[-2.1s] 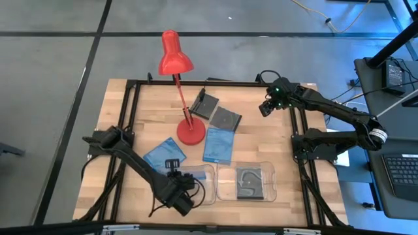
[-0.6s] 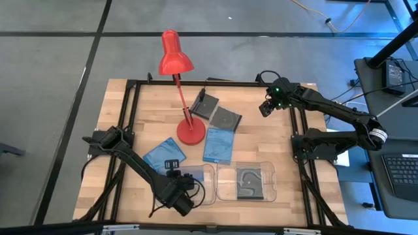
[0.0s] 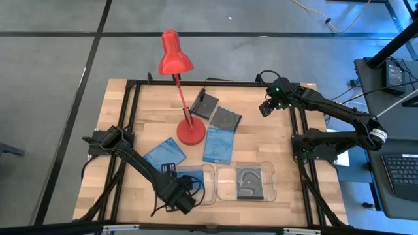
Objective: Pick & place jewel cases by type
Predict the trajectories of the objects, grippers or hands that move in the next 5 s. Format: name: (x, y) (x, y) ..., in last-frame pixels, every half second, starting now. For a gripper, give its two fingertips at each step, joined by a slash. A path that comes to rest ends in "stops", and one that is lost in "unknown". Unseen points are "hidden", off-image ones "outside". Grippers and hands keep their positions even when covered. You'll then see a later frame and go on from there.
robot's left gripper: (171, 180)/(172, 190) (170, 186)/(170, 196) (169, 188)/(169, 199) (185, 157)/(187, 167) (184, 134)/(188, 142) (199, 147)/(198, 156) (197, 132)/(200, 140) (201, 134)/(205, 140) (202, 143)/(207, 145) stops
robot's right gripper: (262, 105)/(268, 101) (262, 105)/(268, 101) (262, 105)/(268, 101) (260, 103)/(266, 100) (249, 113)/(254, 109) (246, 116)/(250, 111) (244, 119)/(248, 114) (241, 130)/(244, 125) (239, 139)/(242, 132) (237, 143)/(239, 136) (237, 143)/(239, 137)

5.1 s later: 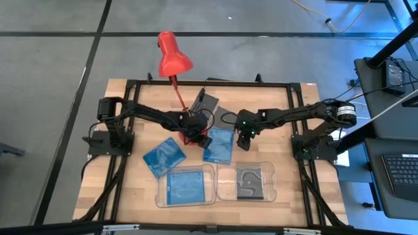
blue jewel case: (219, 146) (218, 146) (218, 146) (216, 146) (213, 146) (212, 145) (213, 145) (213, 145) (211, 146) (210, 141) (216, 130)
robot's left gripper: (204, 143)/(208, 146) (205, 143)/(208, 146) (205, 144)/(208, 146) (205, 144)/(207, 146) (205, 142)/(207, 144) (205, 143)/(207, 145) (205, 143)/(207, 145) (206, 142)/(208, 144) (208, 130)/(209, 133) (200, 120)/(202, 123) (193, 121)/(195, 125)
robot's right gripper: (237, 143)/(239, 137) (234, 143)/(239, 138) (230, 146)/(234, 142) (227, 146)/(231, 142) (224, 147)/(227, 144) (215, 141)/(219, 137) (218, 143)/(222, 140) (220, 144)/(221, 143) (218, 146)/(218, 144) (216, 140)/(216, 139) (223, 130)/(223, 128)

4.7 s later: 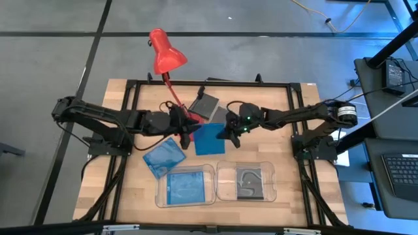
blue jewel case: (210, 139) (221, 124) (229, 127) (234, 121) (233, 121) (228, 124) (224, 127) (220, 128) (217, 128) (211, 147) (200, 166)
robot's left gripper: (199, 122)/(201, 126) (191, 123)/(193, 128) (196, 126)/(198, 131) (202, 128)/(205, 138) (209, 129)/(209, 141) (209, 129)/(210, 142) (211, 133)/(211, 139) (210, 130)/(210, 133) (206, 130)/(206, 133) (201, 151)/(201, 153) (187, 170)/(188, 171)
robot's right gripper: (216, 137)/(216, 136) (229, 125)/(229, 124) (237, 127)/(237, 126) (241, 118)/(241, 116) (247, 124)/(247, 122) (236, 128)/(235, 126) (232, 130)/(232, 128) (231, 134)/(229, 129) (229, 127)/(229, 119) (246, 130)/(247, 124) (251, 123)/(254, 117)

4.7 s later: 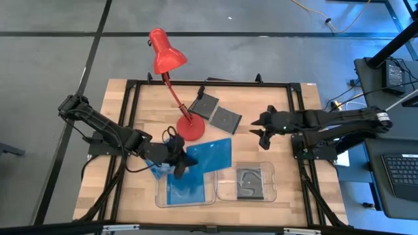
blue jewel case: (209, 156) (194, 172) (184, 185) (183, 190) stops
robot's left gripper: (197, 161)/(198, 162) (182, 178)/(183, 178) (172, 188)/(173, 189) (176, 190)/(177, 191) (173, 192)/(176, 193) (169, 192)/(173, 194) (161, 191)/(166, 193) (158, 171)/(162, 174) (146, 155)/(151, 156) (148, 162)/(152, 162) (145, 166)/(150, 166)
robot's right gripper: (250, 131)/(252, 124) (249, 121)/(253, 115) (243, 122)/(247, 116) (240, 120)/(243, 115) (240, 121)/(243, 115) (240, 121)/(243, 115) (240, 121)/(243, 115) (238, 120)/(241, 114) (237, 118)/(240, 112) stops

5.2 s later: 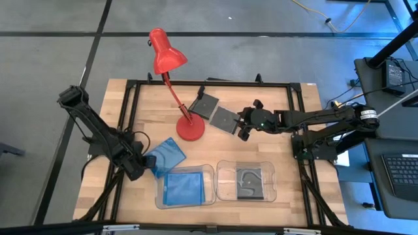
blue jewel case: (165, 157) (168, 155) (171, 147) (173, 146) (173, 145) (173, 145) (172, 145) (173, 145) (173, 146) (173, 152) (174, 161)
red desk lamp: (177, 85) (177, 85) (176, 84) (176, 84) (177, 82) (180, 80) (182, 78) stops
robot's left gripper: (144, 165)/(148, 166) (146, 160)/(150, 160) (150, 150)/(155, 151) (152, 150)/(156, 150) (153, 150)/(157, 150) (156, 153)/(160, 154) (156, 152)/(160, 153) (157, 153)/(161, 154) (157, 153)/(161, 154) (156, 156)/(160, 157) (158, 159)/(162, 159)
robot's right gripper: (234, 120)/(237, 114) (232, 118)/(236, 113) (228, 123)/(231, 117) (211, 122)/(213, 117) (199, 132)/(202, 128) (193, 141)/(196, 137) (190, 140)/(193, 136) (191, 138)/(194, 135) (190, 144)/(193, 140) (191, 161)/(193, 157) (192, 170)/(193, 166)

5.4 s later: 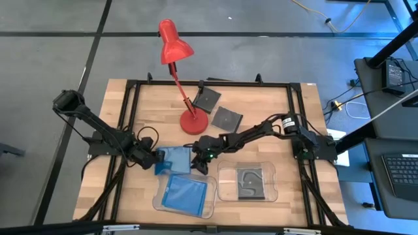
blue jewel case: (173, 161) (175, 162) (176, 159) (178, 156) (179, 153) (179, 152) (180, 152) (181, 152) stops
robot's left gripper: (156, 160)/(160, 161) (161, 159)/(165, 159) (162, 158)/(165, 158) (164, 149)/(167, 150) (167, 143)/(169, 146) (168, 141)/(170, 145) (173, 145)/(174, 150) (175, 142)/(176, 147) (180, 146)/(180, 151) stops
robot's right gripper: (192, 168)/(193, 164) (193, 169)/(194, 164) (195, 167)/(196, 162) (194, 166)/(195, 161) (193, 166)/(194, 161) (192, 166)/(192, 160) (191, 165)/(192, 160) (190, 164)/(190, 159) (190, 164)/(190, 158) (189, 161)/(190, 156) (189, 159)/(189, 153)

